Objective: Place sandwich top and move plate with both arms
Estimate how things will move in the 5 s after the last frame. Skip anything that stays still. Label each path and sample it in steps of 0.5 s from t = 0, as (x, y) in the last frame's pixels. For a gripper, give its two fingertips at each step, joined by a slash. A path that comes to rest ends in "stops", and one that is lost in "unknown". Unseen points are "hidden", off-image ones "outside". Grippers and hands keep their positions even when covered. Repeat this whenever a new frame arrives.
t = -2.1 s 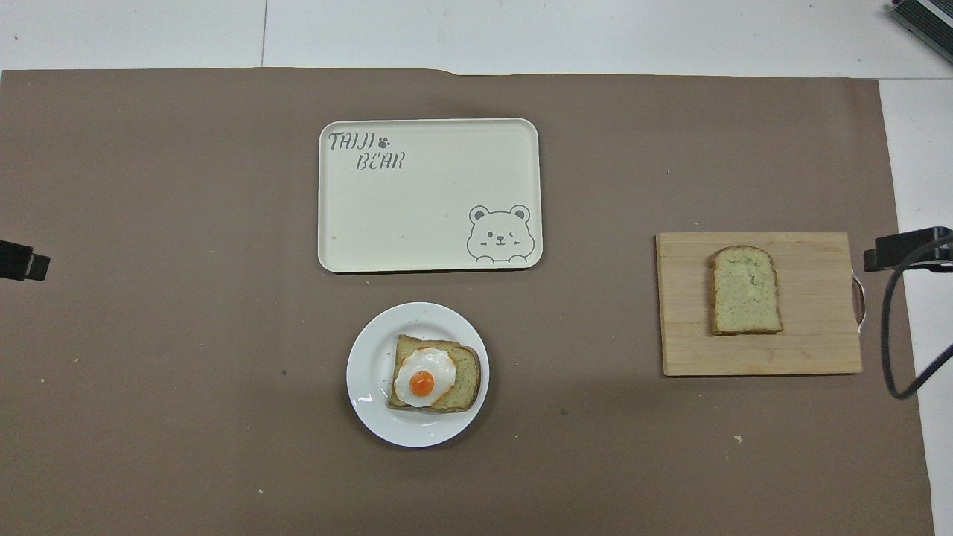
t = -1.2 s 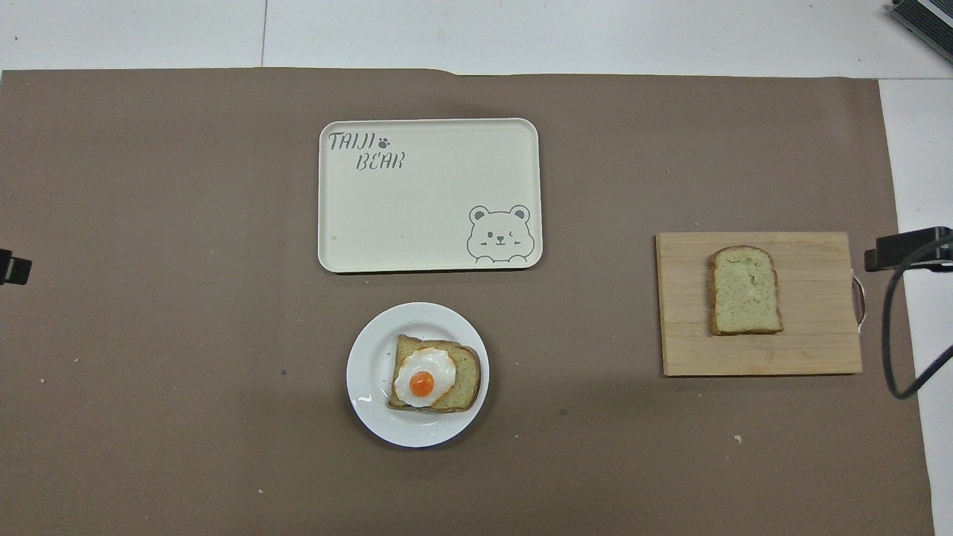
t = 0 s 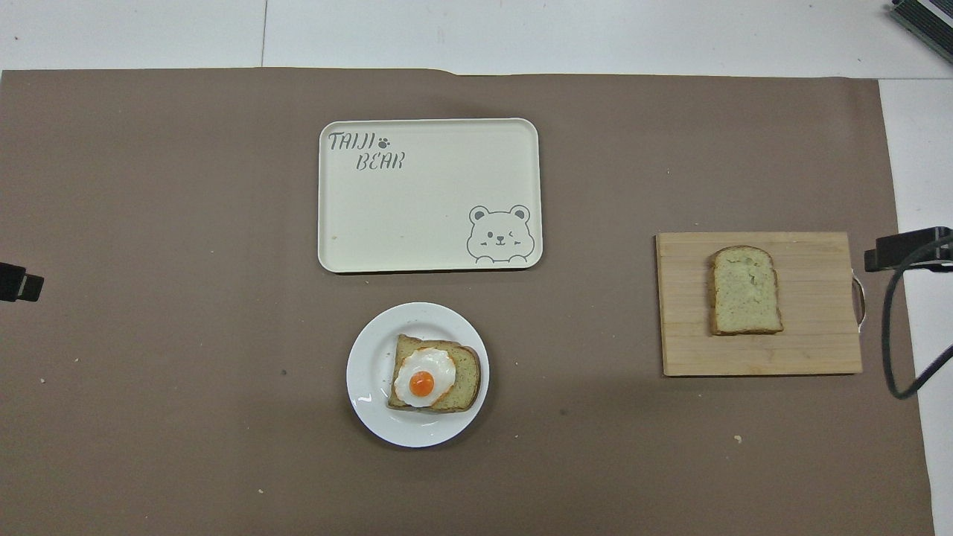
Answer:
robot's right gripper: outside/(873, 260) outside/(873, 260) outside/(873, 261) outside/(872, 261) outside/(872, 261) outside/(873, 261) outside/(873, 261) outside/(872, 261) outside/(870, 263) (947, 261)/(863, 256) (929, 254)/(850, 248)

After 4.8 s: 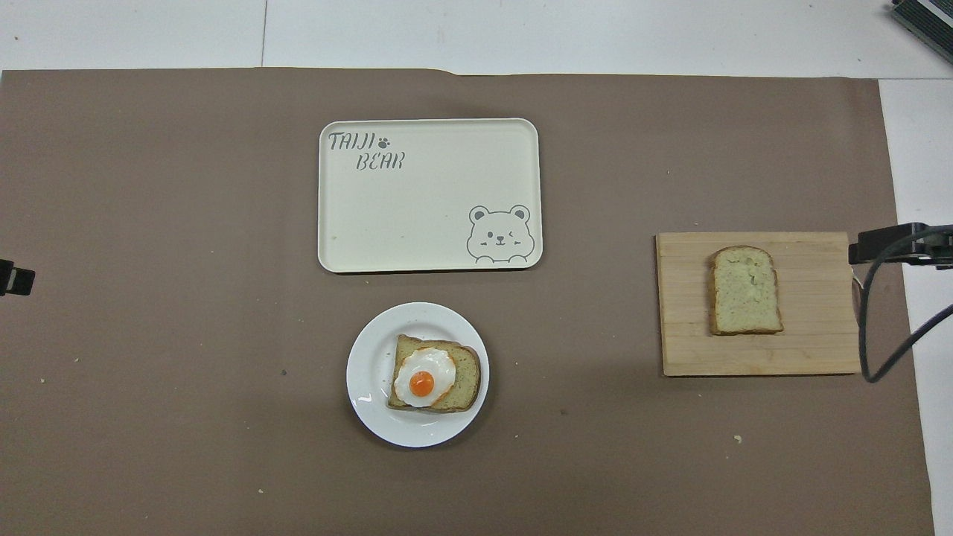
robot's right gripper: (938, 258)/(856, 253) (901, 254)/(829, 250) (862, 247)/(802, 244) (828, 259)/(776, 255) (810, 271)/(761, 265) (801, 276)/(756, 270) (776, 277)/(759, 275) (770, 276)/(765, 275) (772, 265)/(768, 265) (789, 262)/(786, 262) (778, 276)/(775, 275)

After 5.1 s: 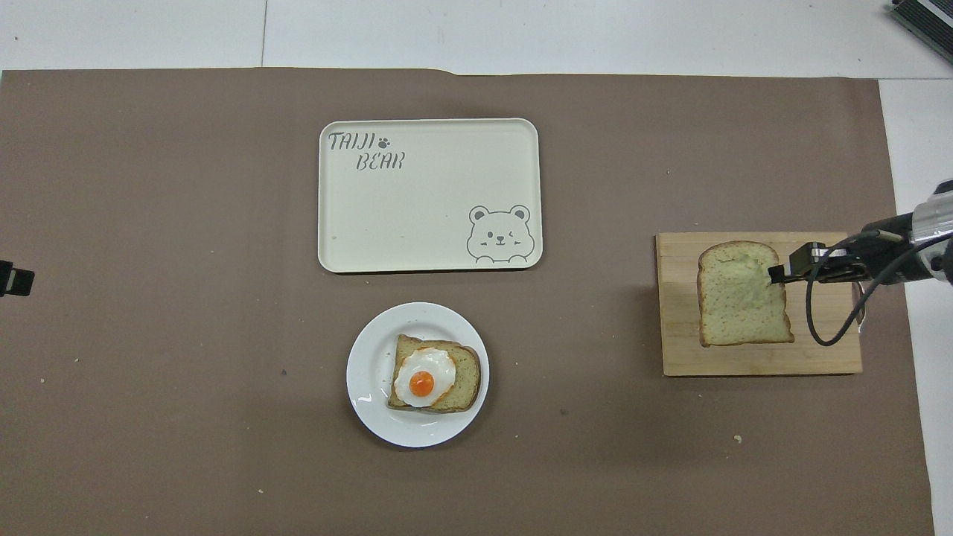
plain bread slice: (743, 293) (662, 302) (583, 315) (489, 328) (430, 343) (417, 363) stops
robot's left gripper: (26, 282)/outside (26, 282)/outside (26, 282)/outside (26, 282)/outside (26, 282)/outside (26, 282)/outside (26, 282)/outside (26, 282)/outside (25, 284)/outside (28, 285)/outside (61, 289)/outside
robot's right gripper: (774, 276)/(771, 275) (689, 280)/(686, 279) (617, 295)/(613, 294) (519, 308)/(515, 307) (457, 323)/(453, 322) (444, 344)/(440, 343) (451, 349)/(447, 349) (486, 329)/(451, 327) (568, 274)/(514, 274) (613, 258)/(556, 259) (649, 255)/(591, 255)

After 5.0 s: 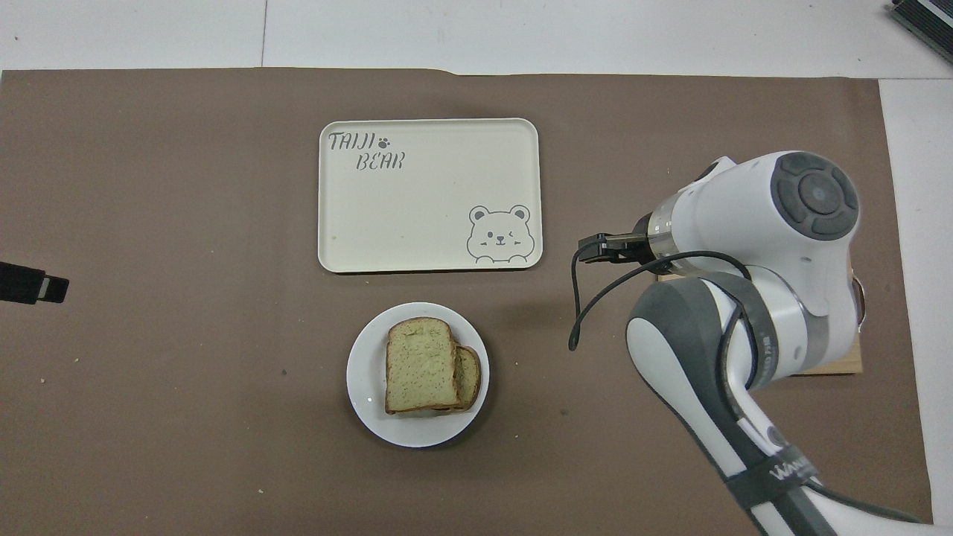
plain bread slice: (421, 366) (421, 366) (421, 366) (421, 366) (421, 366) (421, 366) (423, 368) (423, 377) (425, 383) (433, 348) (432, 277)
round white plate: (417, 374) (417, 374) (417, 374) (417, 374) (417, 374) (417, 374) (419, 375) (420, 379) (423, 380) (433, 347) (431, 278)
bread slice with fried egg: (435, 374) (435, 374) (435, 374) (435, 374) (435, 374) (435, 374) (437, 375) (439, 379) (443, 382) (452, 349) (452, 279)
robot's left gripper: (63, 290)/outside (138, 295)/(75, 280) (250, 304)/(208, 297) (322, 337)/(291, 330) (339, 361)/(318, 351) (355, 372)/(338, 363) (373, 384)/(365, 380) (369, 384)/(368, 384) (370, 385)/(369, 384) (379, 358)/(378, 358) (379, 291)/(378, 291)
robot's right gripper: (650, 255)/(592, 255) (710, 251)/(648, 247) (746, 248)/(684, 240) (800, 267)/(734, 258) (865, 269)/(788, 260) (934, 275)/(848, 263) (943, 280)/(856, 271) (943, 278)/(856, 274) (951, 275)/(862, 275) (947, 277)/(859, 278) (944, 278)/(857, 279)

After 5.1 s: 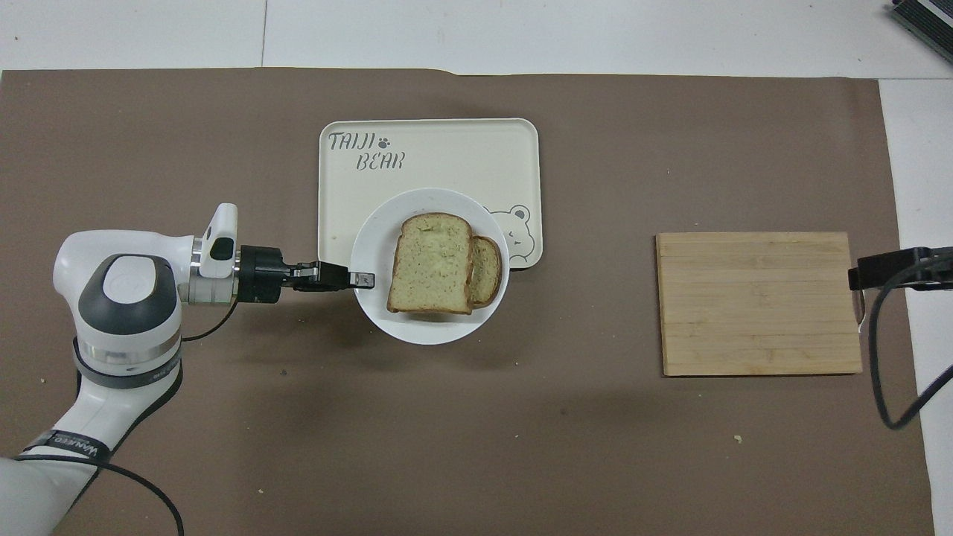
plain bread slice: (432, 265) (415, 181) (418, 153) (428, 167) (430, 185) stops
round white plate: (430, 266) (413, 185) (414, 156) (422, 170) (427, 188) stops
bread slice with fried egg: (451, 266) (435, 182) (435, 154) (441, 170) (445, 190) stops
robot's left gripper: (374, 278)/(373, 279) (354, 202)/(354, 202) (366, 168)/(366, 169) (374, 184)/(373, 184) (379, 200)/(378, 201) (366, 205)/(351, 210) (281, 173)/(236, 166) (155, 183)/(90, 160) (60, 230)/outside (20, 284)/outside (22, 274)/outside

